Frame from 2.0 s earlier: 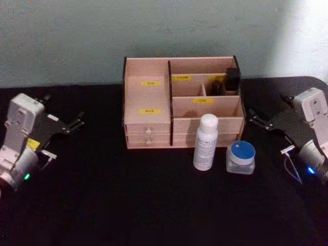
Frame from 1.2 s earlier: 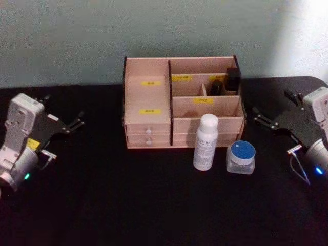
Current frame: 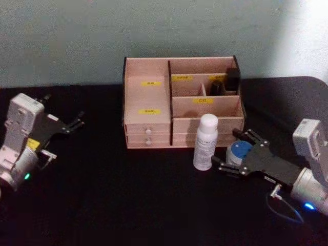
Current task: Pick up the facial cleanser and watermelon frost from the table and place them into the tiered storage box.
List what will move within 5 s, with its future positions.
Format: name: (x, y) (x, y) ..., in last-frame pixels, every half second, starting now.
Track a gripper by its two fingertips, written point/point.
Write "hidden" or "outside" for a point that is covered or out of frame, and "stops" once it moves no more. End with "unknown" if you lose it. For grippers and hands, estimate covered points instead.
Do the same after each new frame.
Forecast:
white spray bottle: (206, 142) (206, 142) (206, 142) (206, 142) (206, 143) (206, 143) (206, 143) (205, 133) (205, 107) (205, 82) (201, 64)
robot's right gripper: (213, 157)/(234, 131) (205, 153)/(225, 130) (200, 151)/(220, 129) (196, 150)/(216, 128) (196, 149)/(215, 128) (197, 147)/(213, 130) (200, 145)/(211, 132) (201, 142)/(212, 129) (203, 113)/(215, 101) (199, 83)/(213, 72) (195, 64)/(209, 54)

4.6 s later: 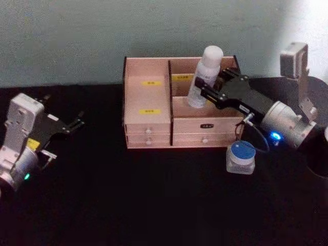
white spray bottle: (205, 77) (200, 61) (195, 61) (193, 69) (192, 78) (192, 82) stops
robot's right gripper: (199, 78)/(213, 67) (194, 62)/(208, 52) (189, 62)/(203, 52) (187, 69)/(200, 60) (186, 78)/(199, 70) (186, 83)/(199, 74) (185, 83)/(200, 73) (182, 85)/(204, 71) (189, 79)/(213, 64) (223, 99)/(247, 80) (240, 132)/(263, 113)

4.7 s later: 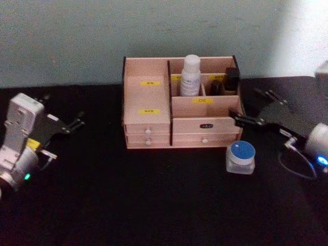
robot's right gripper: (232, 110)/(256, 92) (242, 144)/(265, 125) (239, 156)/(262, 140) (235, 158)/(258, 142) (232, 160)/(254, 143) (231, 160)/(253, 144) (231, 159)/(253, 143) (231, 159)/(253, 143) (232, 158)/(252, 143) (234, 156)/(250, 145) (234, 157)/(250, 145)

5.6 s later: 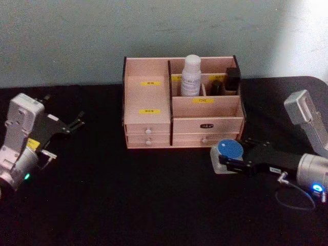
clear jar with blue lid: (227, 157) (204, 140) (182, 122) (163, 107) (157, 100) (152, 96) (150, 96) stops
robot's right gripper: (221, 156)/(235, 142) (196, 135)/(209, 119) (171, 118)/(183, 102) (157, 105)/(170, 91) (149, 97)/(163, 84) (145, 94)/(158, 82) (143, 94)/(157, 82) (144, 93)/(157, 82) (142, 95)/(159, 81) (141, 95)/(160, 80) (158, 103)/(176, 83)

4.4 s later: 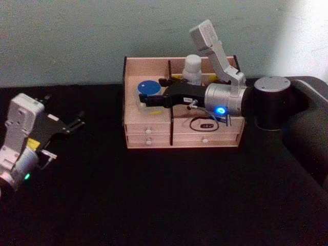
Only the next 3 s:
robot's right gripper: (141, 96)/(160, 81) (151, 98)/(169, 79) (194, 123)/(210, 103) (261, 106)/(287, 95) (271, 118)/(301, 108) stops

